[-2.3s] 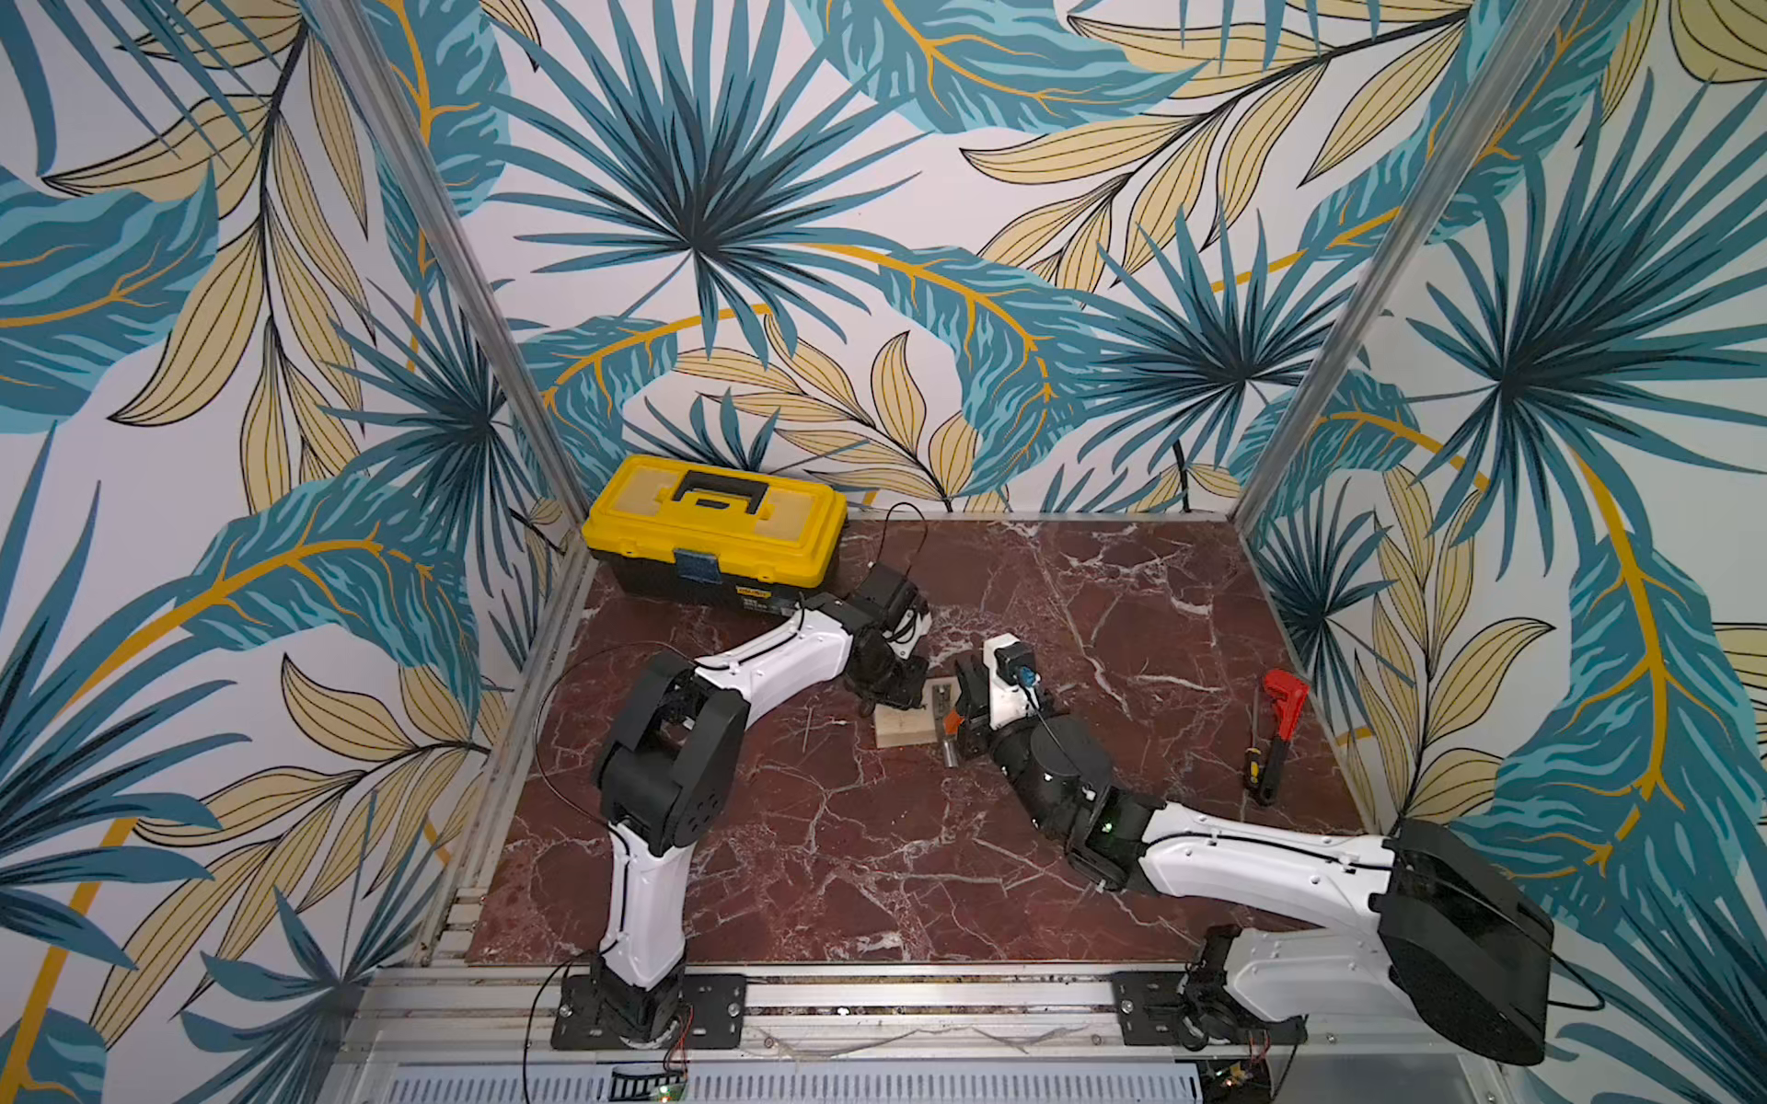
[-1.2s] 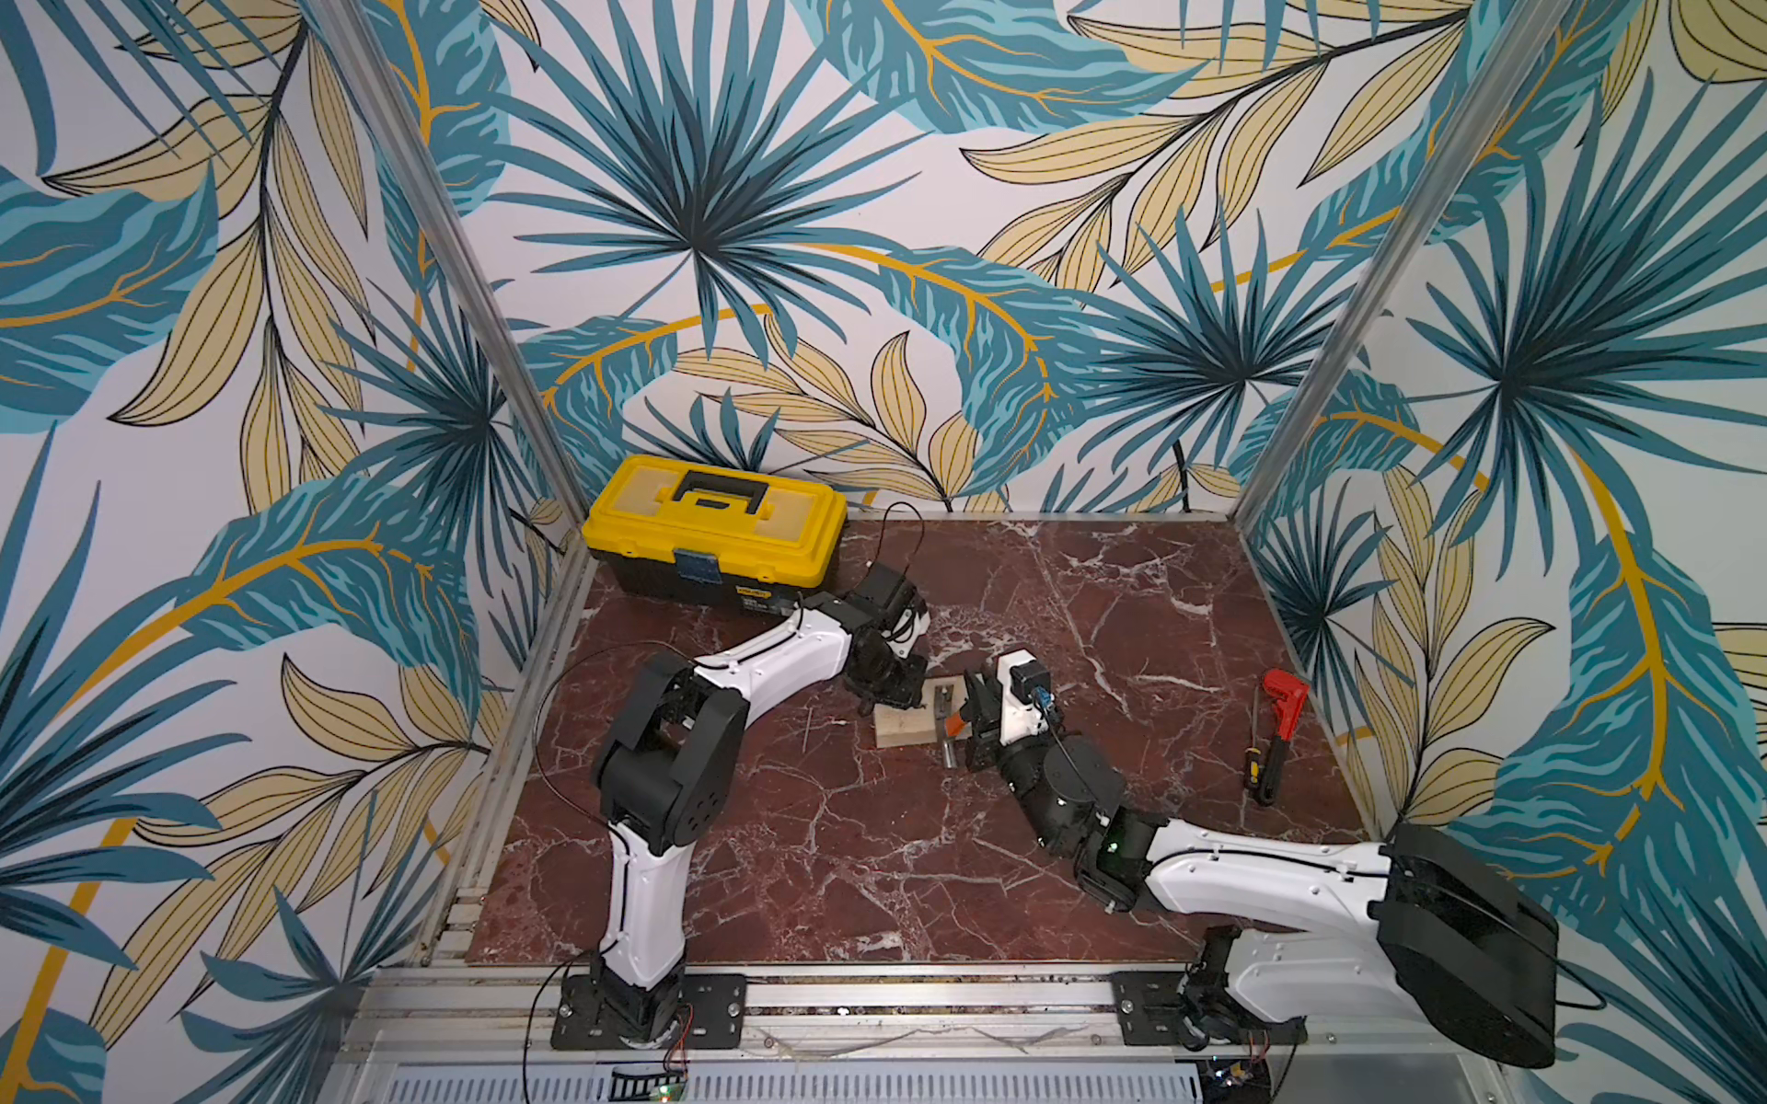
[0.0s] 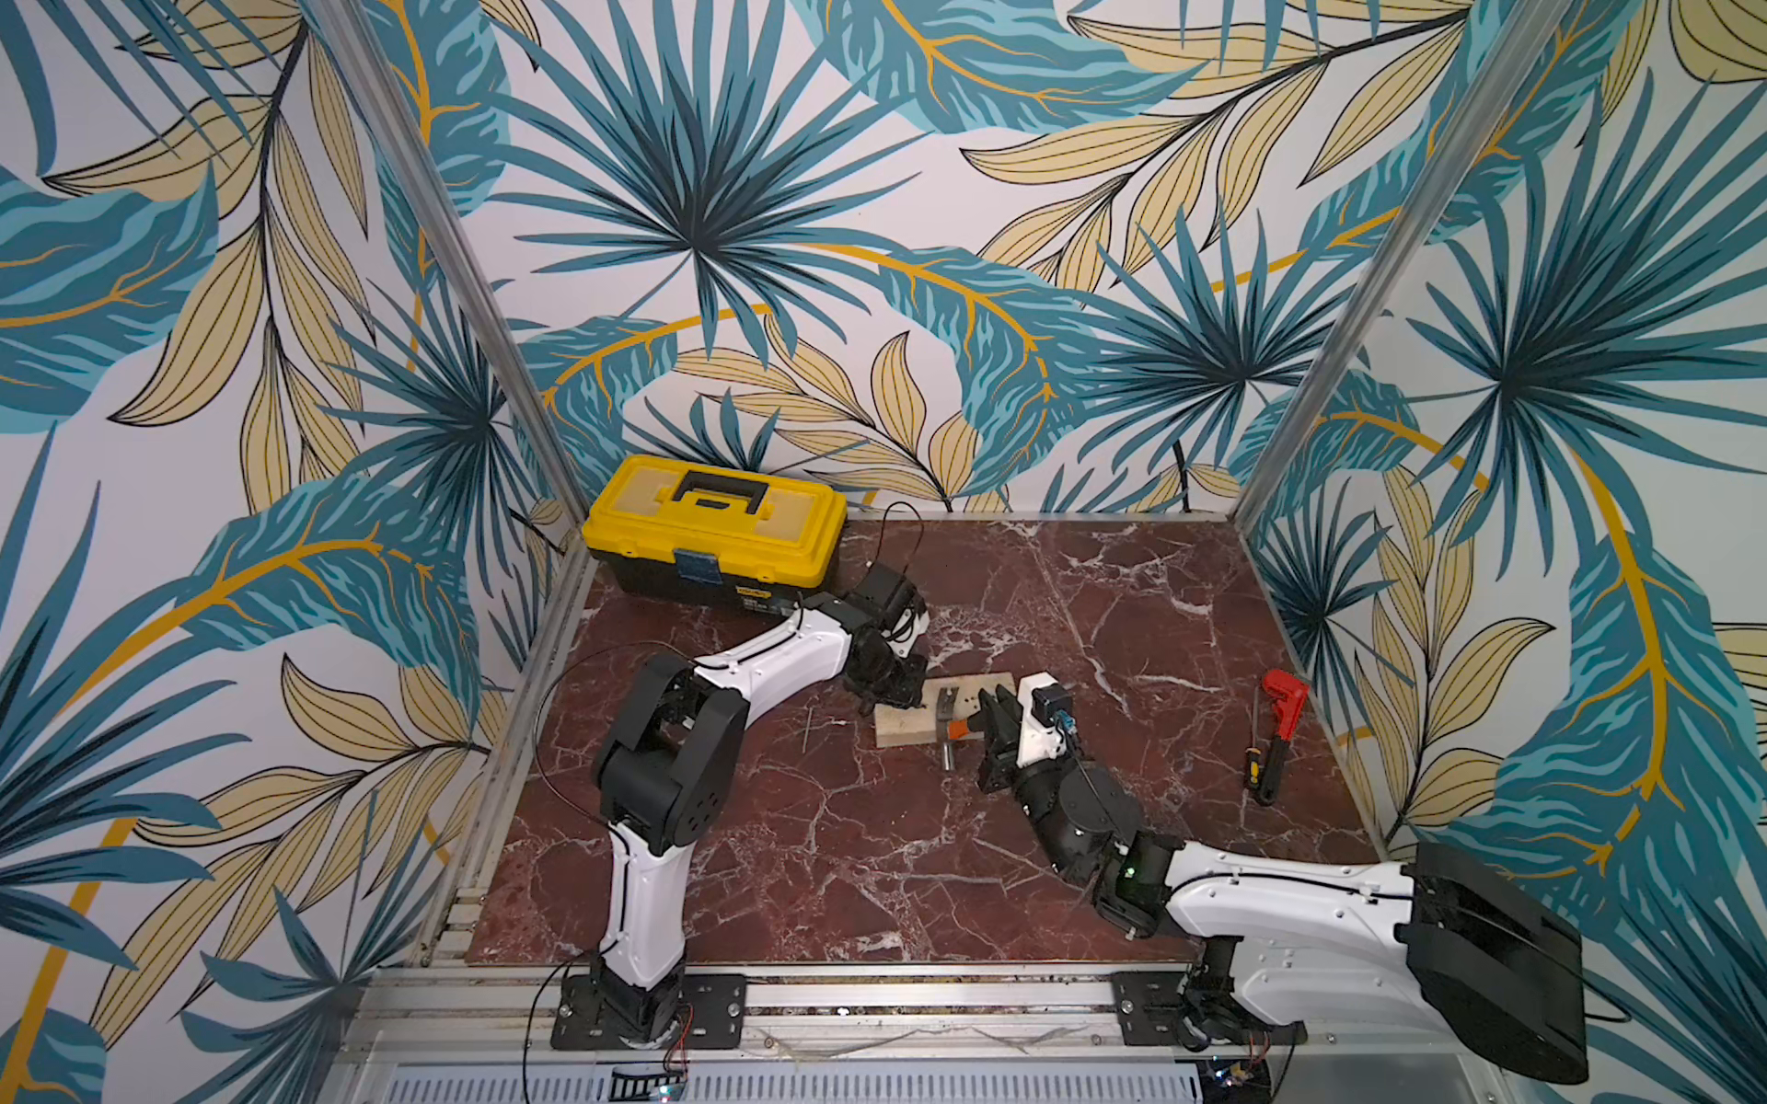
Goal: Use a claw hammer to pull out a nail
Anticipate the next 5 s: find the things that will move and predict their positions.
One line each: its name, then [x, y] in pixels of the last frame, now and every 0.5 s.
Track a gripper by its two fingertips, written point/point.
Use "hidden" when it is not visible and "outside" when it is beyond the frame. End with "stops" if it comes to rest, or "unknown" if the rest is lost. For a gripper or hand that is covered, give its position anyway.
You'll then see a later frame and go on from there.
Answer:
claw hammer with orange and black handle: [980, 726] [983, 729] [988, 734] [992, 742] [1001, 752] [1027, 761] [1036, 750] [1033, 730] [1014, 707] [979, 707] [964, 709]
left gripper: [892, 709]/[919, 701] [892, 709]/[919, 701] [892, 709]/[919, 701] [892, 709]/[919, 701] [892, 709]/[919, 701] [892, 709]/[919, 701] [896, 709]/[923, 701] [889, 703]/[915, 693] [865, 730]/[890, 708] [870, 761]/[893, 739] [873, 767]/[897, 747]
right gripper: [986, 720]/[997, 731] [991, 723]/[999, 737] [999, 729]/[1005, 745] [1007, 738]/[1011, 755] [1019, 751]/[1018, 767] [1042, 759]/[1036, 775] [1048, 753]/[1044, 772] [1043, 723]/[1048, 742] [1034, 673]/[1048, 689] [1013, 650]/[1029, 664] [1000, 645]/[1016, 659]

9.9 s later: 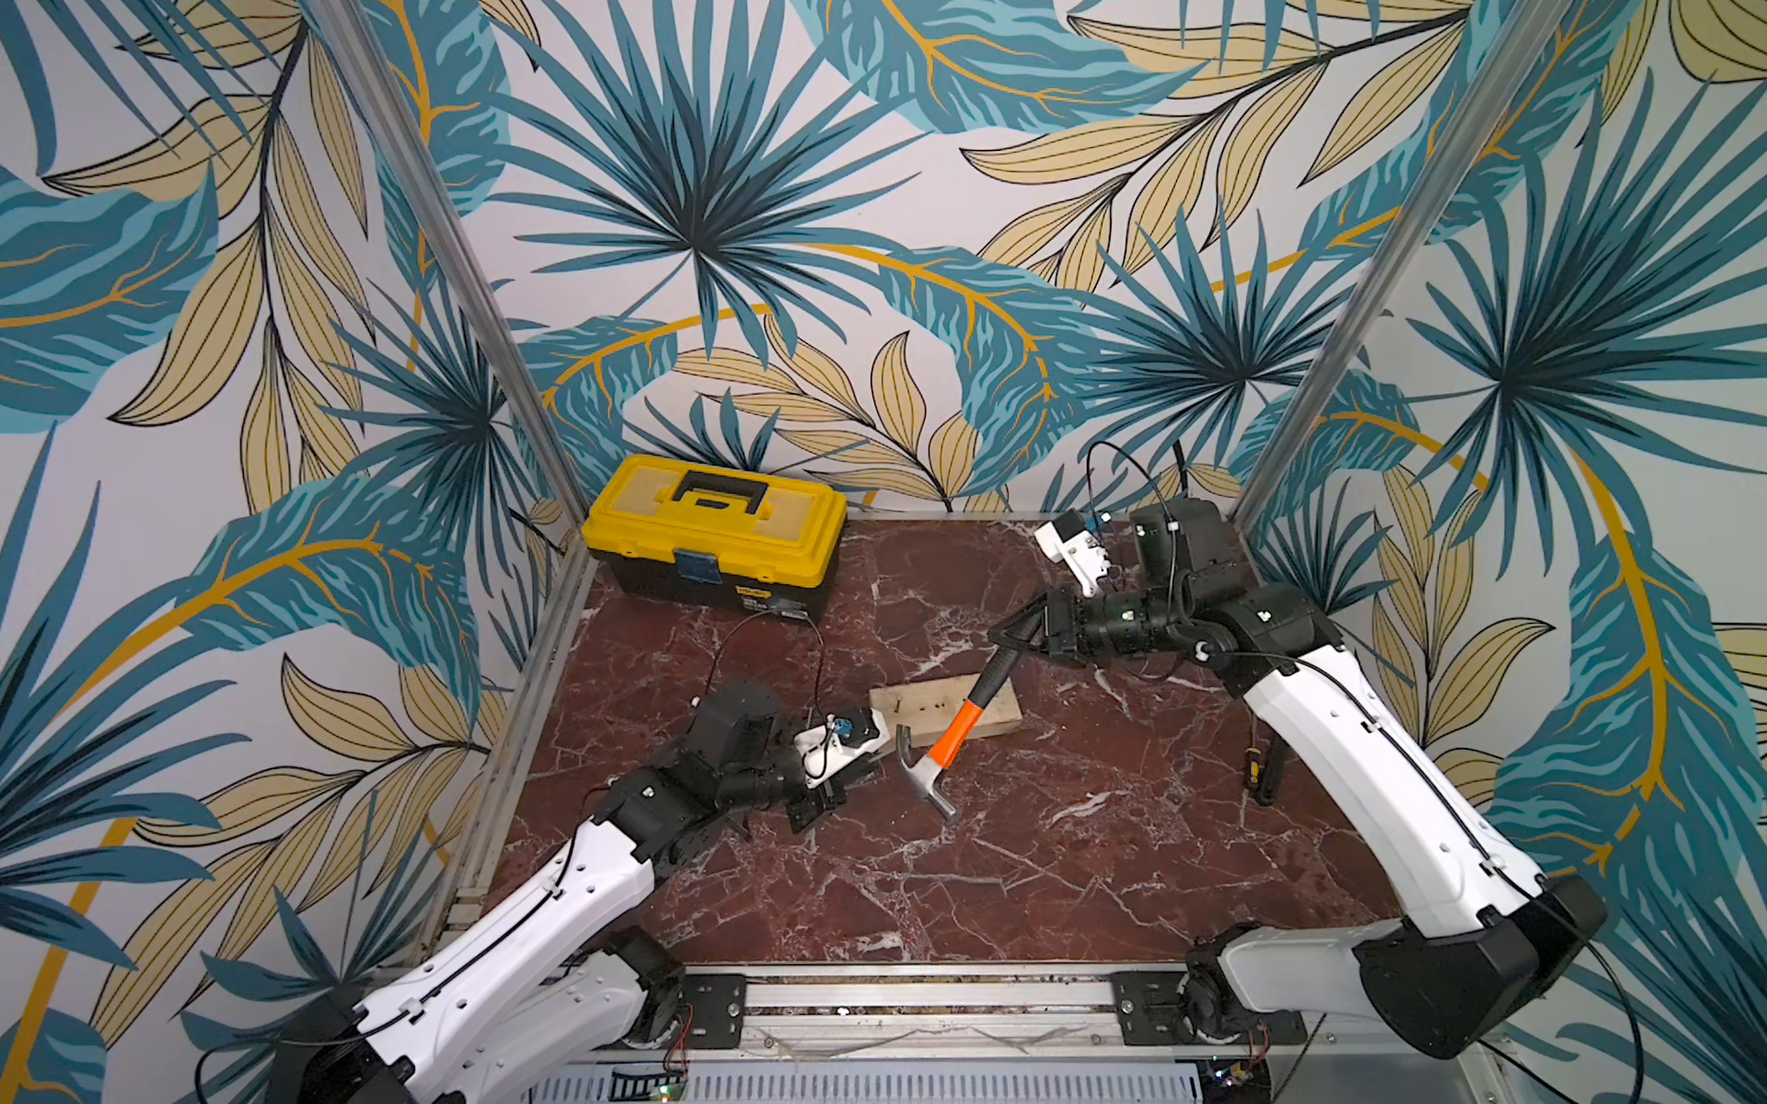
claw hammer with orange and black handle: [966, 712] [969, 715] [973, 707] [975, 691] [976, 678] [981, 680] stops
left gripper: [859, 784]/[883, 762] [864, 770]/[886, 748] [828, 772]/[849, 742] [796, 783]/[819, 763] [781, 792]/[810, 784] [785, 785]/[816, 778] [792, 773]/[825, 767] [799, 766]/[830, 758] [810, 758]/[832, 741] [821, 749]/[835, 724] [835, 750]/[847, 723]

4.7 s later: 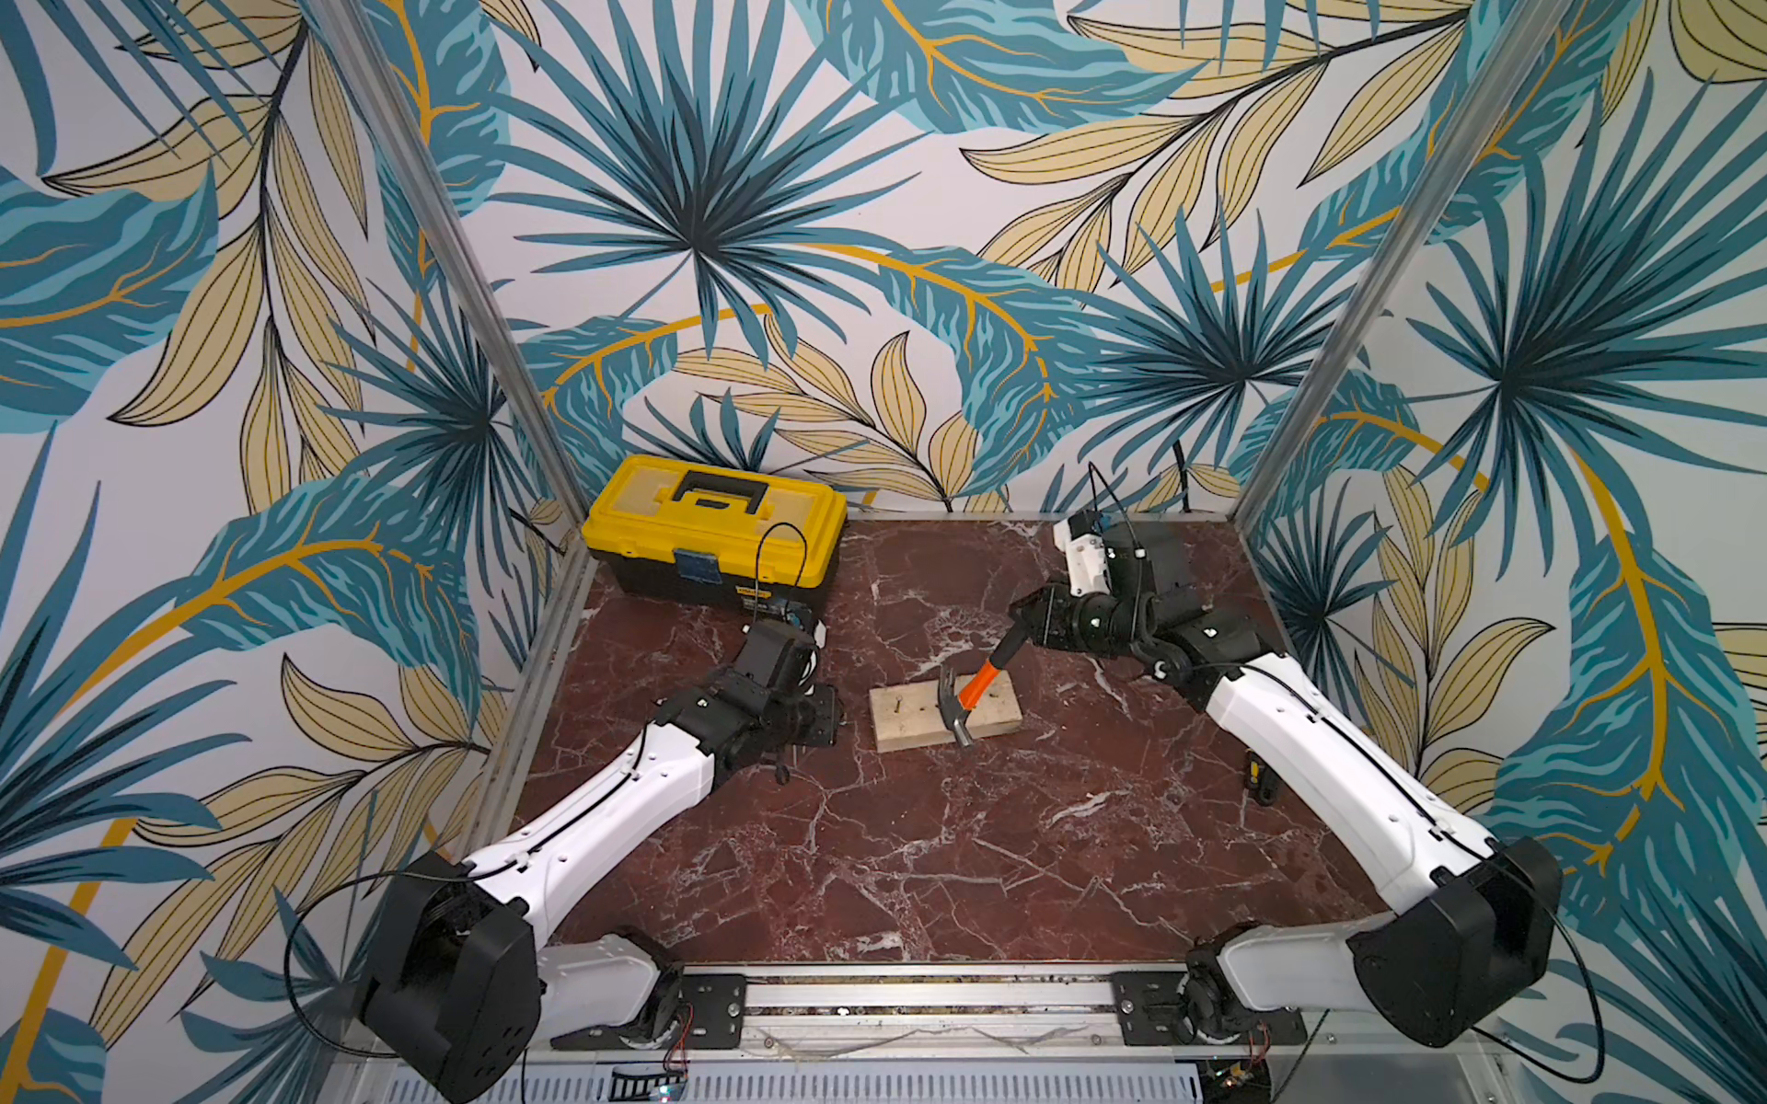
claw hammer with orange and black handle: [983, 676] [997, 685] [1004, 695] [1006, 700] [1007, 706] [1008, 719] [991, 726] [965, 722] [947, 717] stops
left gripper: [826, 745]/[836, 718] [844, 738]/[858, 715] [865, 701]/[890, 689] [869, 707]/[892, 695] [871, 719]/[892, 704] [874, 737]/[893, 720] [876, 752]/[894, 734] stops
right gripper: [1013, 613]/[1030, 624] [1022, 624]/[1039, 635] [1024, 634]/[1041, 645] [1022, 639]/[1039, 650] [1018, 645]/[1037, 654] [1012, 658]/[1031, 665] [989, 667]/[1008, 672] [959, 664]/[979, 670] [941, 660]/[961, 665] [941, 663]/[961, 669] [943, 677]/[962, 685]

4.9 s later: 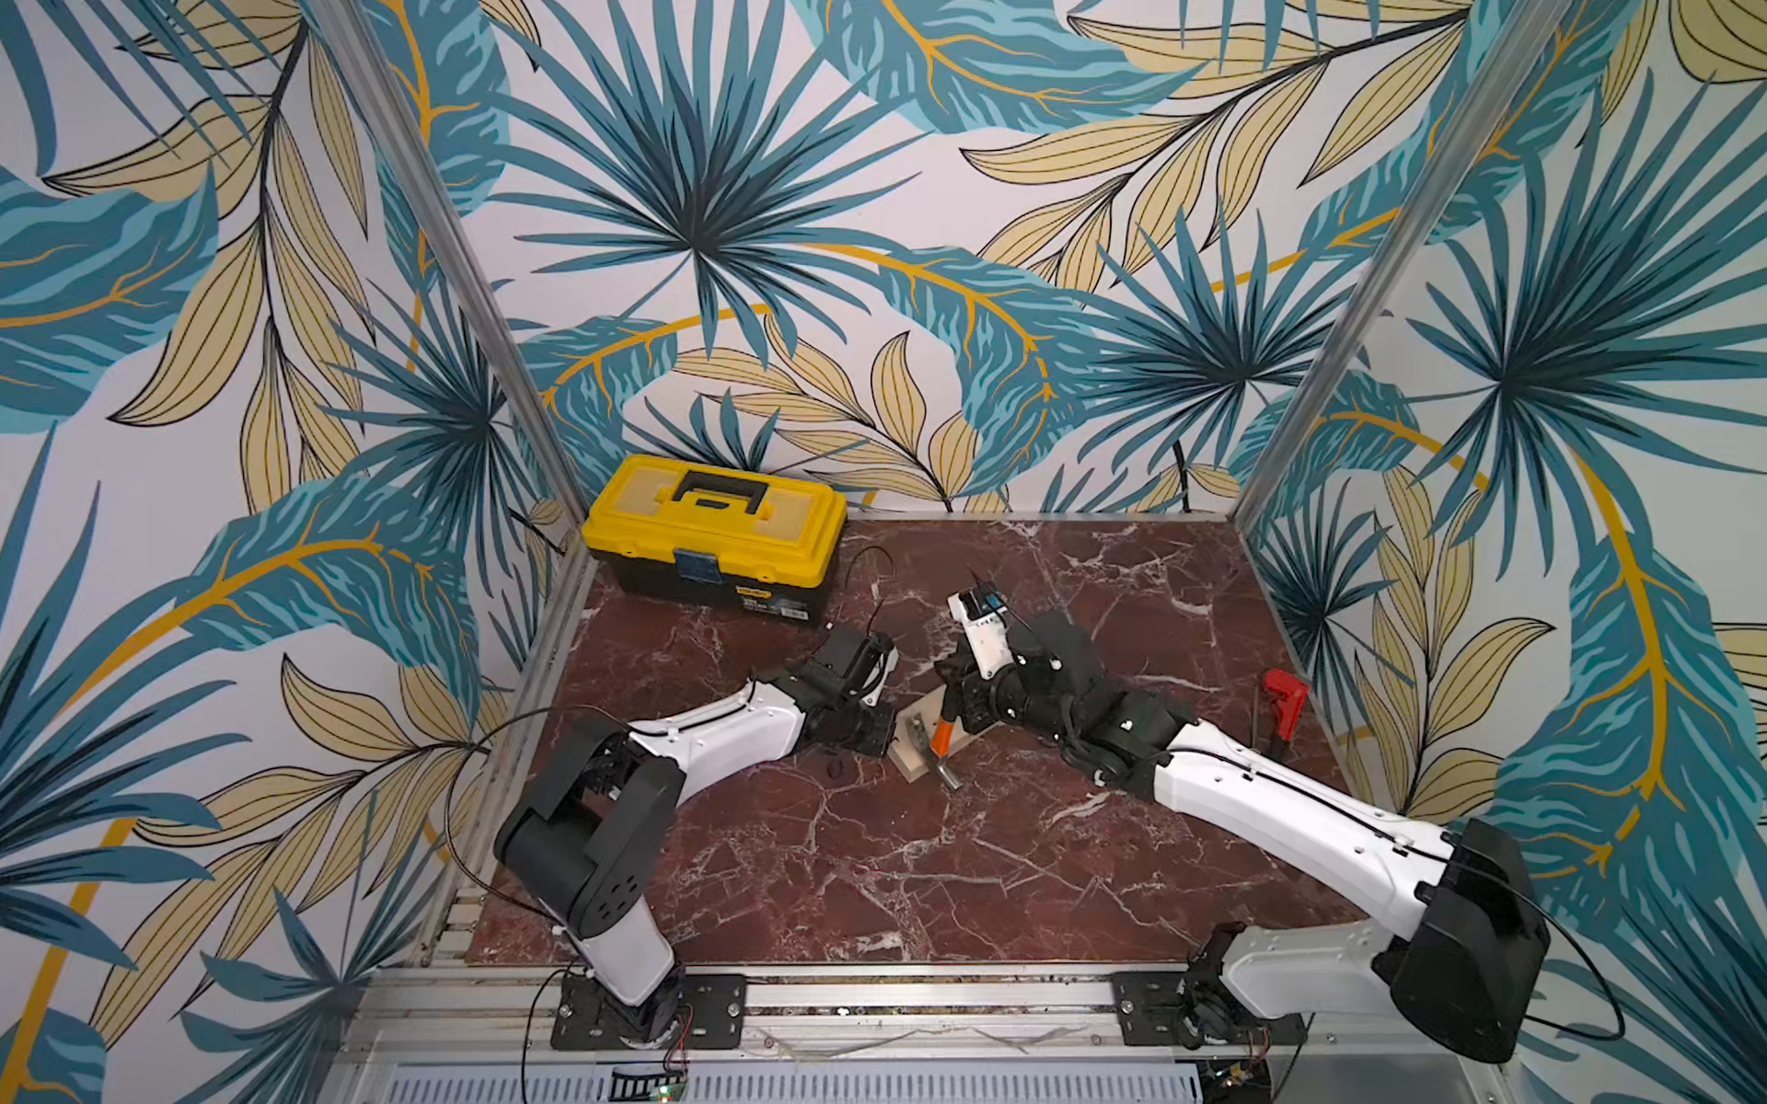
right gripper: [941, 676]/[961, 684] [948, 678]/[968, 689] [955, 679]/[973, 690] [962, 679]/[979, 690] [964, 679]/[980, 690] [964, 679]/[980, 690] [964, 679]/[980, 690] [972, 693]/[988, 704] [980, 701]/[997, 712] stops

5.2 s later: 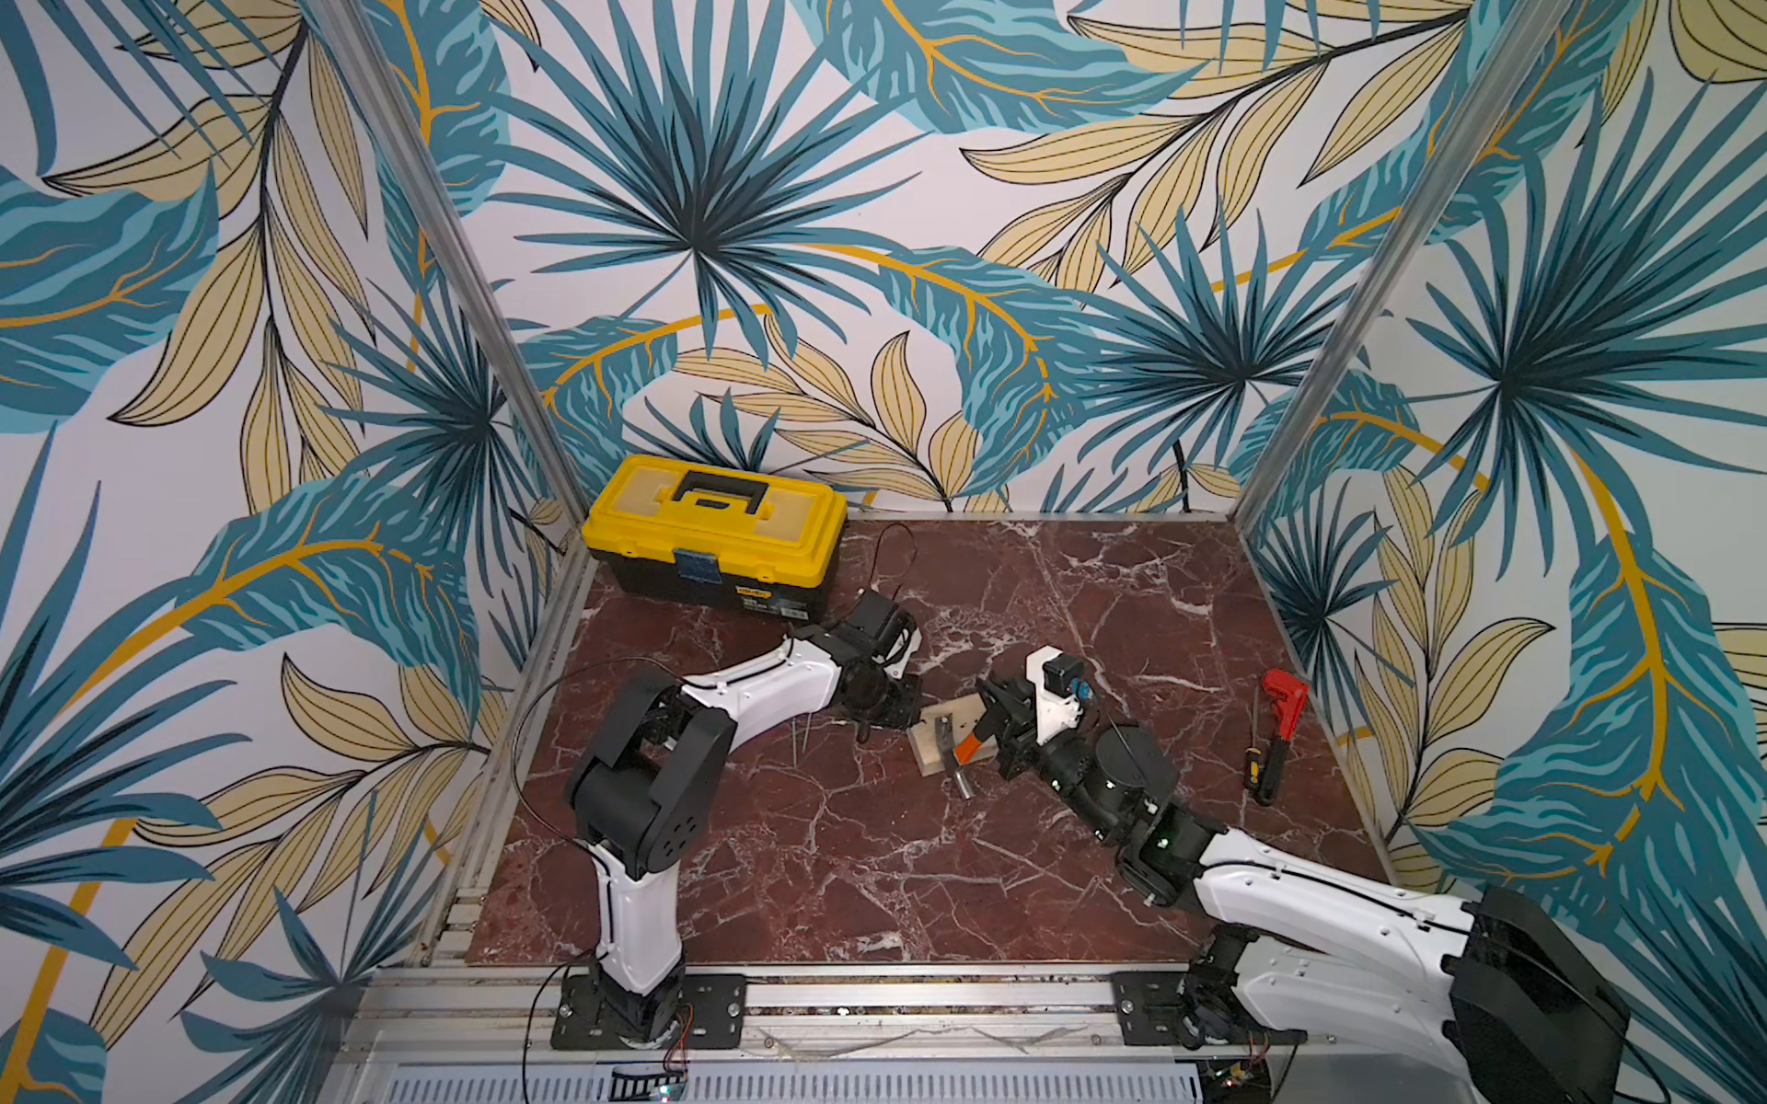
claw hammer with orange and black handle: [975, 737] [980, 740] [977, 741] [975, 742] [975, 746] [973, 750] [970, 754] [967, 759] [964, 765] [977, 776] [990, 780]
wooden block with nails: [975, 726] [980, 729] [985, 729] [987, 730] [990, 733] [995, 736] [1000, 740] [1004, 746] [1008, 751] [1016, 766] [1021, 771]
right gripper: [983, 707]/[999, 718] [986, 712]/[1002, 723] [981, 717]/[997, 726] [977, 722]/[994, 730] [977, 726]/[994, 733] [974, 732]/[991, 737] [969, 737]/[985, 741] [963, 745]/[980, 747] [958, 753]/[975, 753] [966, 761]/[983, 759] [971, 761]/[988, 756]

